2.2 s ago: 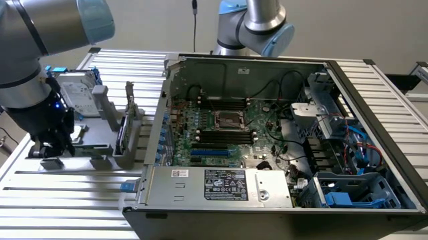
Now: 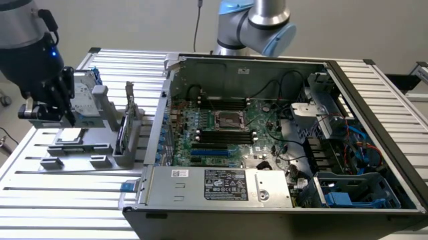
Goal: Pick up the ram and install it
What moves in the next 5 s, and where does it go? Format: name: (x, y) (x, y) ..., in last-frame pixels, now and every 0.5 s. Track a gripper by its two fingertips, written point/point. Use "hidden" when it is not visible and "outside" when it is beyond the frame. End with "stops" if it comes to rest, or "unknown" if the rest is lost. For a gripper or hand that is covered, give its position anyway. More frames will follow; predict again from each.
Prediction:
green RAM stick: (69, 123) (73, 114) (79, 106) (89, 98) (100, 92) (113, 90) (127, 89) (141, 89) (154, 89) (166, 89) (179, 90)
gripper: (70, 122)/(69, 124) (77, 114)/(76, 116) (84, 105)/(83, 107) (93, 96)/(92, 98) (105, 91)/(104, 93) (118, 90)/(117, 91) (132, 89)/(131, 91) (145, 89)/(145, 91) (159, 88)/(158, 90) (172, 87)/(172, 89) (185, 88)/(185, 89)

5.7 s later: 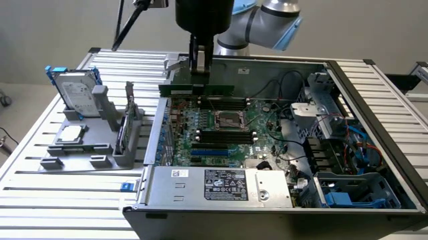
green RAM stick: (197, 90) (201, 91) (206, 93) (210, 94) (214, 97) (218, 99) (222, 102) (223, 102) (225, 103) (228, 104) (230, 105)
gripper: (199, 91)/(199, 92) (205, 93)/(205, 95) (210, 95)/(210, 97) (213, 95)/(213, 97) (217, 97)/(217, 98) (221, 100)/(221, 102) (224, 103)/(224, 105) (224, 104)/(224, 105) (226, 104)/(226, 105) (229, 105)/(229, 107) (231, 106)/(231, 107)

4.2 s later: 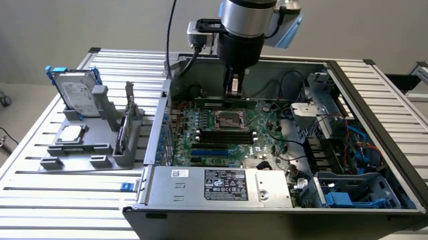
green RAM stick: (226, 103) (229, 104) (231, 105) (231, 105) (231, 105) (231, 105) (231, 107) (231, 112) (231, 116) (230, 120) (230, 123)
gripper: (227, 105)/(227, 106) (230, 106)/(230, 107) (232, 106)/(232, 107) (232, 106)/(232, 107) (232, 106)/(232, 107) (232, 106)/(232, 107) (232, 106)/(232, 108) (232, 112)/(232, 113) (231, 117)/(231, 118) (231, 121)/(231, 122) (230, 124)/(230, 125)

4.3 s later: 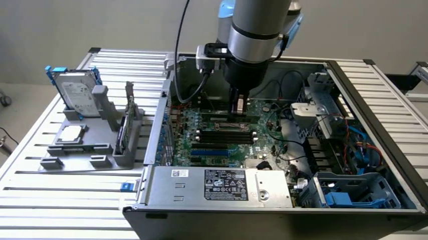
green RAM stick: (231, 119) (230, 122) (229, 125) (229, 128) (228, 130) (228, 132) stops
gripper: (231, 119)/(231, 121) (231, 123)/(231, 124) (230, 125)/(230, 127) (230, 128)/(230, 129) (229, 130)/(229, 132) (229, 132)/(229, 134) stops

